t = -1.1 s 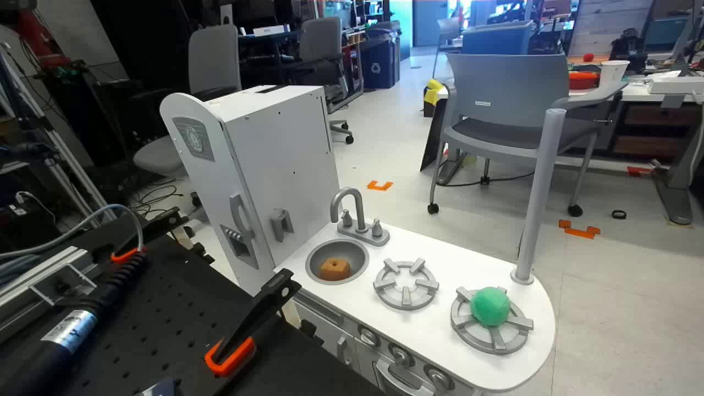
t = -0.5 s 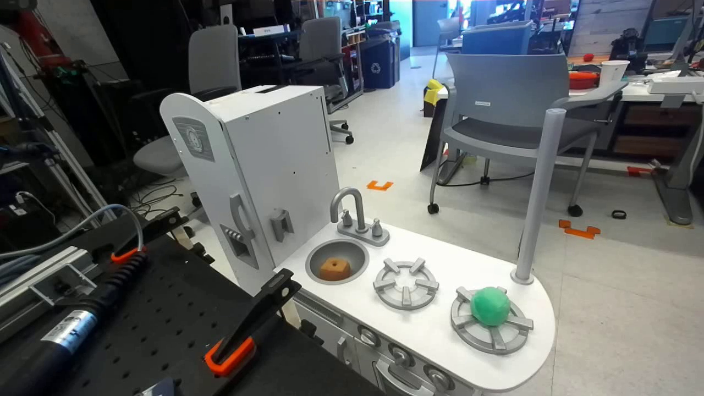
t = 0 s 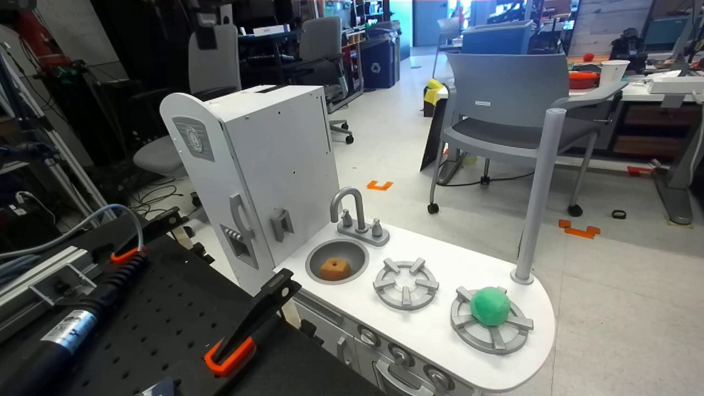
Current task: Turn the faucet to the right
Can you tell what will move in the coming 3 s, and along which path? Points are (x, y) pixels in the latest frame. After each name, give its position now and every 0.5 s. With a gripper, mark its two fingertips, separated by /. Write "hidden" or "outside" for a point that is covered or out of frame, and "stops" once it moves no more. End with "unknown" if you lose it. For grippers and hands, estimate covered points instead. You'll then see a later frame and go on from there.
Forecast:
gray toy faucet: (348, 208) (348, 208) (348, 208) (348, 208) (348, 208) (352, 208) (368, 209)
black robot gripper: (187, 36)/(208, 47) (278, 136)/(308, 147) (300, 191)/(327, 203) (321, 208)/(346, 219) (332, 222)/(356, 231) (350, 223)/(369, 231) (393, 208)/(408, 217)

